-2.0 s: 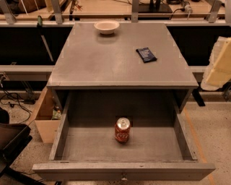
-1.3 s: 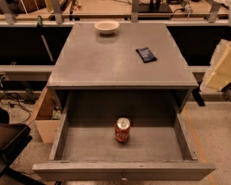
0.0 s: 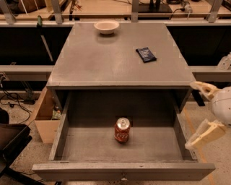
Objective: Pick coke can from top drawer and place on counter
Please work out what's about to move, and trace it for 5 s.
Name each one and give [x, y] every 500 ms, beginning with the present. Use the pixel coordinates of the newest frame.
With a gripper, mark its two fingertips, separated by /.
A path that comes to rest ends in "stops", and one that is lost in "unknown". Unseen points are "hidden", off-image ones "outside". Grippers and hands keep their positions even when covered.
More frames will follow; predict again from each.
red coke can: [122, 130] [122, 130] [122, 130] [122, 130] [122, 130] [122, 130] [122, 130] [122, 131] [121, 131] [119, 128] [114, 122]
robot gripper with yellow fingers: [187, 146]/[192, 85] [168, 146]/[173, 86] [165, 143]/[171, 85] [150, 145]/[154, 92] [135, 146]/[136, 99] [127, 147]/[128, 104] [120, 151]/[122, 109] [113, 145]/[116, 116] [111, 141]/[113, 120] [109, 137]/[111, 118] [103, 129]/[106, 110]

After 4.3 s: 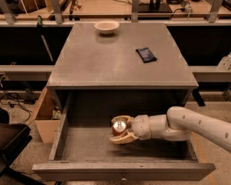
red coke can: [120, 130] [116, 124] [112, 117] [105, 106] [92, 83] [92, 74] [92, 52] [92, 42] [93, 47] [91, 51] [90, 52]
robot gripper with yellow fingers: [111, 139]/[112, 121] [105, 131]/[108, 113] [99, 123]/[103, 104] [90, 111]/[97, 92] [78, 87]/[88, 67] [77, 76]/[88, 58] [78, 51]/[89, 37] [78, 40]/[91, 27] [80, 45]/[93, 34] [80, 49]/[94, 38] [78, 52]/[94, 40]

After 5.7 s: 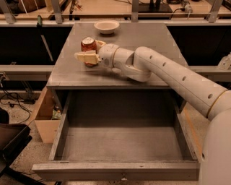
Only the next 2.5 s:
robot gripper with yellow fingers: [76, 56]/[95, 41] [73, 62]/[100, 37] [78, 52]/[108, 26] [92, 33]/[125, 8] [120, 18]/[154, 0] [139, 10]/[173, 0]

